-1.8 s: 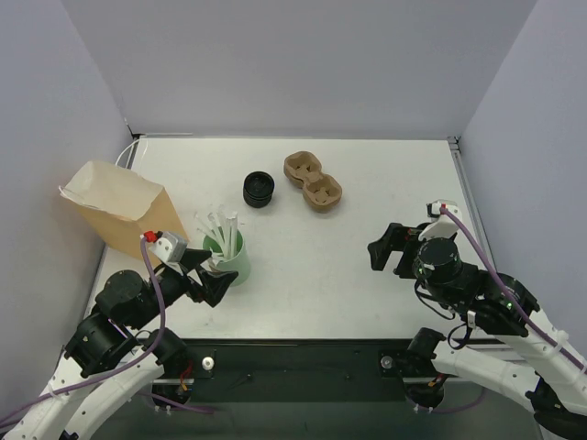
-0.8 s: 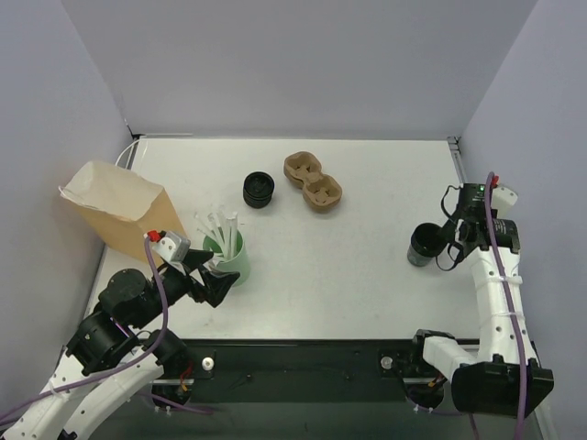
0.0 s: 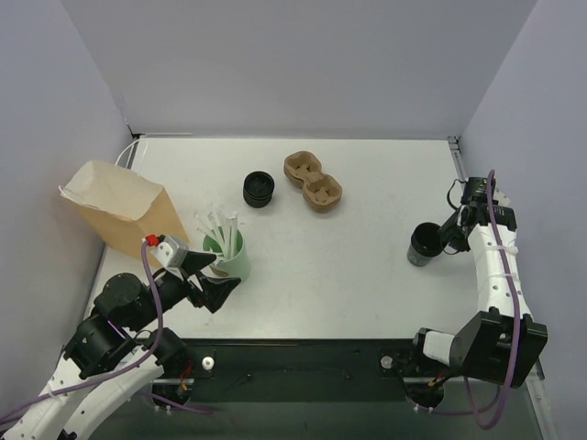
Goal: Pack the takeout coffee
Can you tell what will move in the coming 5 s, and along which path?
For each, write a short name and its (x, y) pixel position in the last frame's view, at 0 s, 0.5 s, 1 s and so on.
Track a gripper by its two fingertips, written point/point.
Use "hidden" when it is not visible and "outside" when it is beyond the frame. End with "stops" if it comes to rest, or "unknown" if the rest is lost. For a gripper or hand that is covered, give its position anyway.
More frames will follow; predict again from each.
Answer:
dark translucent cup: (425, 244) (424, 242) (423, 241) (421, 240) (423, 233) (426, 225) (424, 212) (389, 224) (338, 263) (326, 264) (323, 264)
robot's left gripper: (217, 256)/(241, 277) (216, 257)/(239, 278) (216, 256)/(240, 278) (216, 256)/(240, 278) (217, 256)/(241, 278) (217, 257)/(241, 278) (218, 257)/(241, 278) (217, 256)/(241, 277) (218, 256)/(242, 277) (215, 229)/(244, 246) (240, 192)/(263, 207)
robot's right gripper: (445, 240)/(449, 243) (443, 243)/(445, 245) (443, 245)/(443, 245) (440, 244)/(440, 244) (440, 240)/(440, 241) (443, 236)/(443, 237) (452, 212)/(452, 212) (394, 218)/(394, 219) (347, 263)/(347, 263) (339, 260)/(344, 261) (347, 262)/(356, 264)

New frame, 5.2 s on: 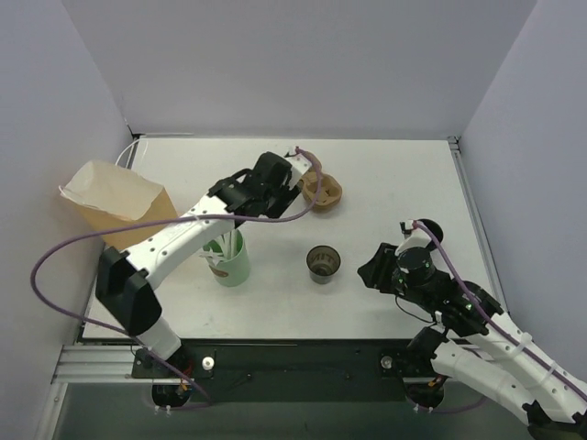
black cup lid: hidden hidden hidden hidden hidden hidden hidden (304, 221) (310, 245) (310, 249) (308, 255)
robot's left gripper: (259, 191)/(277, 206) (271, 184)/(284, 198) (267, 185)/(278, 197) (267, 190)/(276, 199) (268, 193)/(273, 198) (271, 191)/(274, 194) (294, 182)/(297, 184) (311, 237)/(312, 239) (313, 249)/(313, 250) (313, 251)/(313, 251) (312, 256)/(312, 257)
robot's right gripper: (359, 271)/(368, 272) (363, 274)/(372, 275) (363, 274)/(372, 274) (363, 273)/(372, 273) (363, 272)/(372, 273) (363, 273)/(372, 273) (360, 266)/(369, 266) (340, 257)/(348, 251) (322, 251)/(329, 239) (319, 254)/(325, 241) (318, 253)/(324, 242)

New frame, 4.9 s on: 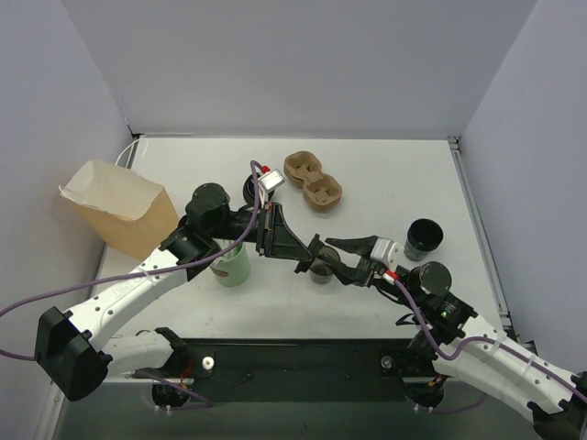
black cup lid: (308, 254) (308, 257) (316, 251) (326, 248) (331, 251) (324, 258) stops
robot's left gripper: (312, 256)/(312, 256) (312, 258)/(312, 258) (311, 257)/(312, 259) (266, 204)/(284, 215) (239, 234)/(260, 251) (224, 232)/(248, 253) (224, 232)/(247, 253) (224, 232)/(248, 253) (223, 232)/(248, 252) (260, 227)/(283, 246) (282, 234)/(304, 246)
robot's right gripper: (318, 254)/(323, 243) (317, 249)/(320, 242) (321, 247)/(322, 247) (355, 249)/(355, 249) (348, 254)/(349, 253) (332, 258)/(332, 258) (337, 257)/(337, 257) (336, 257)/(337, 257) (335, 254)/(340, 253) (338, 259)/(350, 260) (329, 249)/(342, 251)

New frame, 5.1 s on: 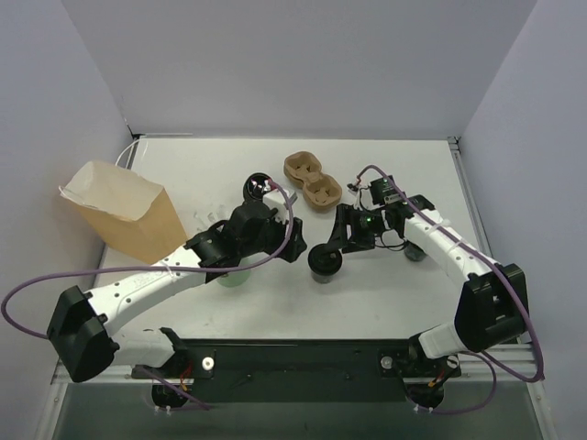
dark translucent cup: (324, 264) (319, 266) (314, 268) (317, 269) (327, 272) (327, 274) (327, 275) (327, 276) (329, 275) stops
black cup lid: (325, 258) (319, 260) (314, 262) (318, 264) (328, 268) (328, 269) (328, 271) (328, 271) (330, 271) stops
robot's left gripper: (284, 235)/(306, 246) (287, 248)/(307, 256) (292, 250)/(310, 257) (305, 254)/(315, 257) (317, 257)/(327, 261) (318, 258)/(327, 262) (310, 251)/(325, 257) (301, 273)/(315, 276) (307, 274)/(319, 276) (313, 274)/(318, 273) (317, 275)/(321, 274)
robot's right gripper: (328, 249)/(341, 251) (327, 260)/(337, 260) (321, 262)/(327, 263) (327, 265)/(333, 265) (332, 263)/(343, 265) (332, 265)/(342, 267) (331, 266)/(340, 267) (333, 267)/(340, 268) (335, 267)/(341, 268) stops

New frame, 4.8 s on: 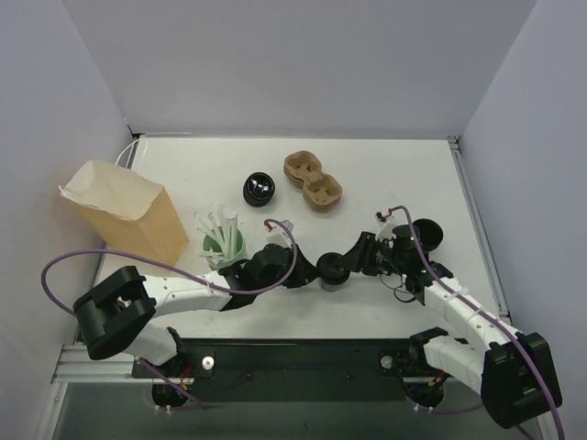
dark translucent cup: (332, 272) (333, 273) (331, 278) (329, 282) (332, 284) (337, 287) (338, 288) (337, 288) (334, 285) (339, 285) (343, 288)
black cup lid: (333, 268) (334, 269) (331, 275) (330, 279) (332, 281) (337, 284) (338, 285) (337, 285) (335, 281) (340, 281) (344, 285)
robot's left gripper: (315, 275)/(319, 275) (311, 276)/(321, 275) (300, 268)/(317, 269) (316, 269)/(331, 273) (320, 270)/(330, 273) (325, 275)/(335, 277) (322, 277)/(333, 279) (322, 278)/(332, 279) (319, 276)/(330, 276) (320, 277)/(331, 276) (327, 284)/(337, 283)
robot's right gripper: (338, 266)/(344, 267) (339, 266)/(345, 267) (337, 269)/(343, 269) (333, 274)/(339, 272) (335, 274)/(341, 272) (342, 260)/(356, 260) (359, 276)/(369, 280) (353, 284)/(359, 288) (350, 280)/(353, 283) (346, 268)/(348, 269) (355, 253)/(366, 259)

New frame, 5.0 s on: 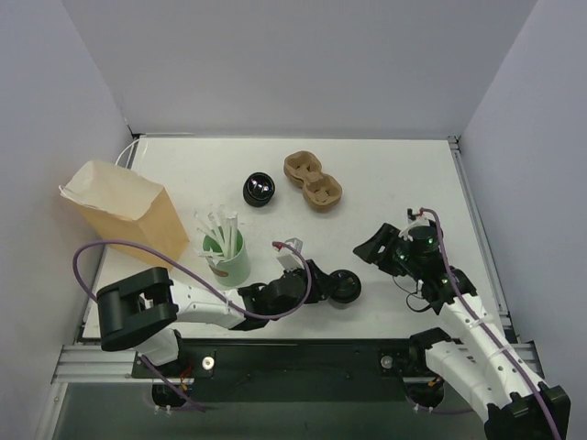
dark translucent cup: (344, 289) (344, 290) (344, 291) (343, 291) (342, 291) (337, 288) stops
black cup lid: (345, 286) (345, 287) (345, 287) (344, 287) (342, 288) (338, 284) stops
robot's right gripper: (355, 252)/(367, 258) (360, 276)/(371, 283) (356, 287)/(364, 294) (353, 289)/(360, 295) (350, 291)/(355, 296) (347, 287)/(351, 290) (343, 280)/(347, 283) (347, 280)/(355, 284) (356, 268)/(362, 271) (352, 270)/(357, 272) (351, 272)/(354, 273)

